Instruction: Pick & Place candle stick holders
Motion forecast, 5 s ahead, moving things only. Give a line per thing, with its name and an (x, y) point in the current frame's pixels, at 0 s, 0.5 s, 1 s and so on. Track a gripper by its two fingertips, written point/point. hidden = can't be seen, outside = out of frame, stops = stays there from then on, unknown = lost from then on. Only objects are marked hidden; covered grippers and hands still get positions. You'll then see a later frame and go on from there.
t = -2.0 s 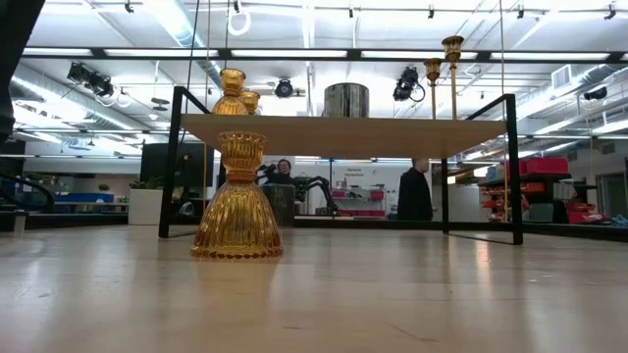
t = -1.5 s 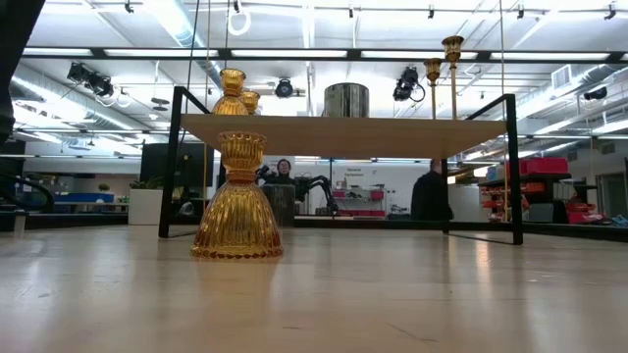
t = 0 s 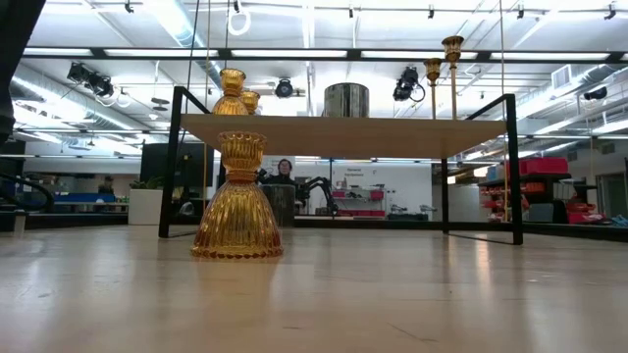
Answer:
tall gold metal candlestick: hidden hidden hidden hidden hidden hidden hidden hidden (429, 5) (434, 21) (439, 36)
robot's right gripper: outside outside outside outside outside outside outside outside outside outside (439, 22)/(439, 22)

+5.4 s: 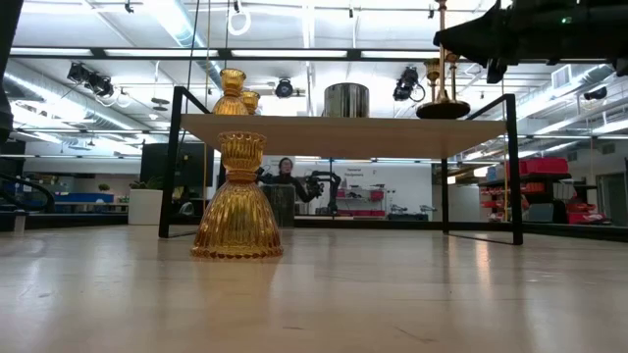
tall gold metal candlestick: (443, 49) (456, 41) (466, 38) (466, 51) (468, 59) stops
robot's right gripper: (436, 35)/(436, 35) (452, 13)/(452, 13) (460, 21)/(460, 21) (457, 35)/(457, 35) (459, 51)/(459, 51) (460, 53)/(460, 53) (460, 51)/(460, 59) (459, 48)/(460, 64) (461, 24)/(459, 46) (460, 30)/(458, 50) (476, 26)/(469, 49)

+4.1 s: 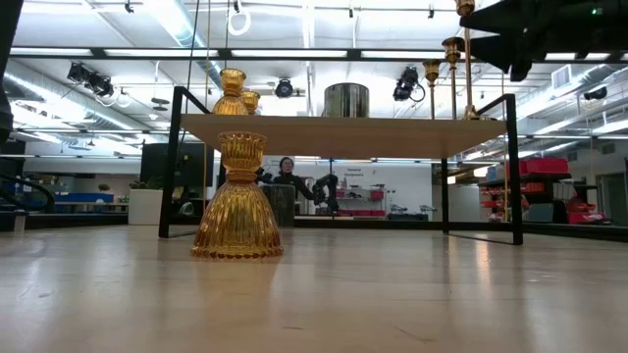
robot's right gripper: (461, 21)/(458, 44) (462, 27)/(459, 48) (481, 24)/(472, 47) outside/(492, 29) outside/(518, 9) (542, 14)/(541, 15) (573, 3)/(573, 3) (588, 2)/(588, 2) (597, 14)/(596, 14) (563, 39)/(563, 39) (534, 54)/(534, 55)

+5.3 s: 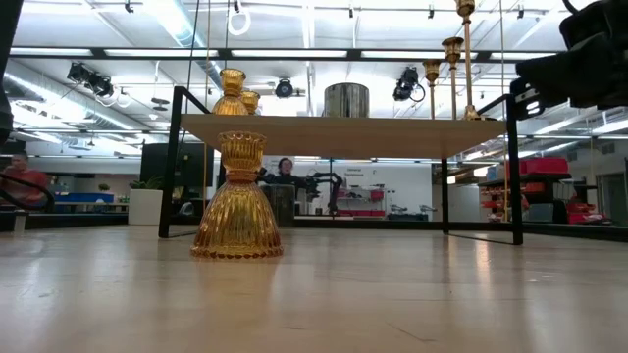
robot's left gripper: outside outside outside outside outside outside (282, 5)/outside (275, 16)/(286, 8) (268, 22)/(276, 12) (264, 26)/(273, 16) (266, 15)/outside

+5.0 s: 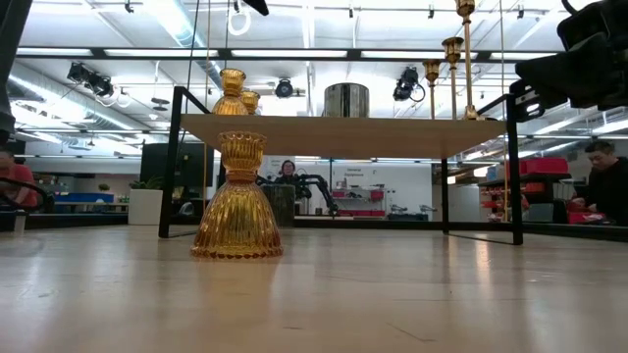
robot's left gripper: (266, 15)/outside outside outside outside (280, 42)/outside (285, 50)/(244, 16) (280, 11)/outside (237, 48)/(188, 9) (222, 57)/(160, 11) (234, 78)/(173, 37) (258, 110)/(217, 94)

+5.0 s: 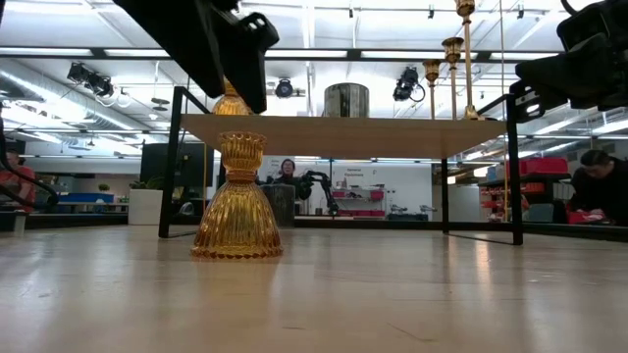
amber ribbed glass candle holder: (238, 198) (238, 198) (238, 198) (237, 198) (228, 198) (225, 198) (224, 198) (233, 161) (254, 99) (261, 61) (241, 36)
robot's left gripper: (258, 110)/(217, 94) (244, 128)/(189, 114) (245, 151)/(190, 145) (241, 154)/(197, 153) (232, 161)/(197, 163) (231, 161)/(213, 163) (227, 161)/(217, 162) (227, 141)/(219, 140) (256, 55)/(250, 50) (262, 22)/(259, 17) (239, 3)/outside

